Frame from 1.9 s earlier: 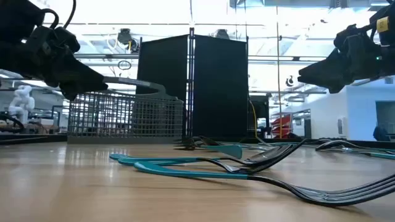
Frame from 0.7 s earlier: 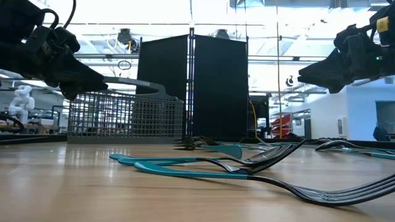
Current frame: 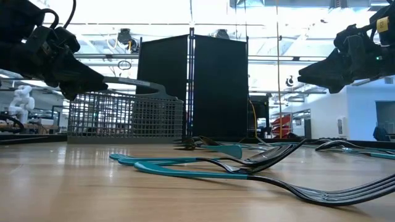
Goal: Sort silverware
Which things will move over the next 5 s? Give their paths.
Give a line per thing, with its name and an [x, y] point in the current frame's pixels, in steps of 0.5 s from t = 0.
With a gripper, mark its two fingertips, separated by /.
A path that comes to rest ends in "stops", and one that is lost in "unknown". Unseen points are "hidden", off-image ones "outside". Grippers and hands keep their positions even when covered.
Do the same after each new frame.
robot's left gripper: [105, 87]/[102, 80] [105, 87]/[102, 80] [105, 87]/[102, 80] [105, 87]/[102, 80] [105, 87]/[102, 80] [105, 87]/[102, 80] [105, 87]/[102, 80] [107, 86]/[103, 83] [112, 69]/[111, 58] [109, 31]/[100, 15] [102, 16]/outside
robot's right gripper: [298, 74]/[297, 79] [298, 74]/[297, 79] [298, 74]/[297, 79] [298, 74]/[297, 79] [298, 74]/[297, 79] [298, 74]/[297, 79] [298, 74]/[297, 79] [298, 74]/[297, 79] [297, 60]/[296, 68] [303, 34]/[298, 44] [290, 9]/[288, 19]

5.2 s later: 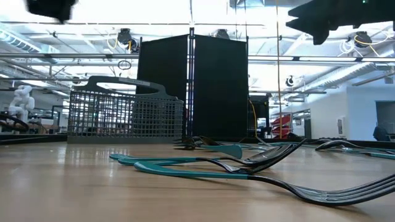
teal-handled utensil: hidden hidden hidden hidden hidden hidden [65, 62] [128, 39] [125, 66] [122, 93] [118, 97]
robot's left gripper: [55, 22]/outside outside outside outside outside outside [97, 53]/[98, 52] [128, 38]/[129, 38] [119, 73]/[120, 73] [120, 94]/[124, 94] [117, 93]/[120, 93]

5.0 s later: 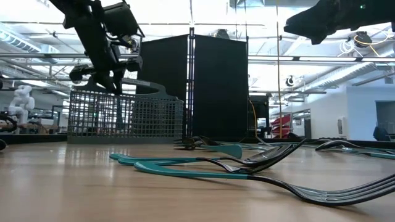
teal-handled utensil: [118, 97] [114, 104] [124, 113] stops
robot's left gripper: [117, 93]/[120, 93] [109, 100]/[112, 99] [109, 91]/[112, 91] [154, 56]/[156, 54] [203, 85]/[205, 83] [201, 115]/[203, 115] [185, 122]/[184, 124] [180, 71]/[174, 71] [199, 12]/[200, 11] [198, 37]/[200, 34] [198, 37]/[200, 34]
robot's right gripper: [284, 23]/[283, 29] [285, 22]/[283, 28] [285, 22]/[283, 28] [284, 23]/[282, 29] [275, 47]/[276, 50] [275, 64]/[277, 66] [291, 70]/[293, 73] [312, 78]/[312, 86] [306, 100]/[309, 102] [287, 129]/[289, 127] [285, 142]/[288, 140]

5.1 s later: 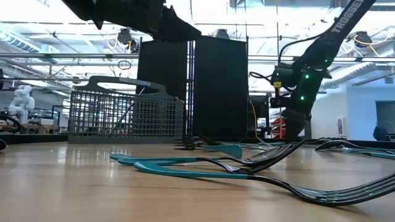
teal-handled knife: [285, 144] [285, 144] [285, 144] [277, 140] [269, 135] [255, 119] [236, 88] [219, 74] [203, 82] [199, 84] [199, 82]
robot's left gripper: [198, 37]/[200, 34] [198, 39]/[199, 36] [197, 40]/[199, 38] [197, 41]/[198, 38] [197, 41]/[198, 38] [197, 41]/[200, 33] [184, 62]/[190, 50] [190, 82]/[197, 65] [193, 88]/[201, 68] [191, 91]/[199, 72] [195, 84]/[195, 83]
robot's right gripper: [286, 144]/[288, 143] [289, 145]/[290, 144] [291, 152]/[292, 151] [287, 146]/[287, 145] [270, 137]/[270, 137] [253, 115]/[253, 116] [240, 90]/[239, 90] [219, 73]/[219, 73] [204, 85]/[204, 85] [199, 85]/[199, 84] [199, 82]/[199, 81]

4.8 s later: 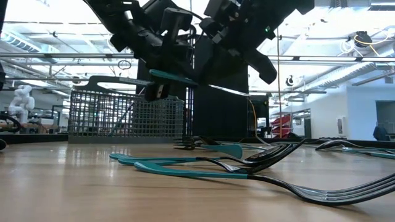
teal-handled knife: [198, 83] [201, 81] [178, 35] [125, 42] [122, 62] [130, 78] [127, 93] [123, 109] stops
robot's left gripper: [195, 85]/[196, 82] [197, 83]/[197, 83] [176, 35]/[176, 35] [123, 51]/[123, 51] [123, 67]/[123, 67] [129, 81]/[130, 81] [129, 82]/[131, 82] [124, 84]/[134, 85] [146, 66]/[152, 65] [155, 77]/[155, 77] [156, 86]/[156, 86]
robot's right gripper: [199, 83]/[199, 83] [203, 77]/[200, 73] [262, 26]/[254, 28] [276, 38]/[268, 39] [268, 24]/[260, 25] stops

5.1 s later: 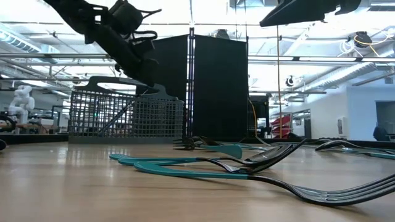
robot's left gripper: [152, 85]/[152, 85] [147, 79]/[147, 80] [151, 34]/[151, 34] [176, 47]/[176, 47] [185, 51]/[187, 48] stops
robot's right gripper: [267, 22]/[260, 23] [267, 22]/[260, 23] [258, 27]/[255, 33] [222, 86]/[231, 88] [203, 128]/[213, 128] [204, 137]/[214, 136] [208, 138]/[220, 138] [208, 137]/[219, 138] [206, 146]/[217, 147] [215, 150]/[215, 150] [220, 155]/[220, 155]

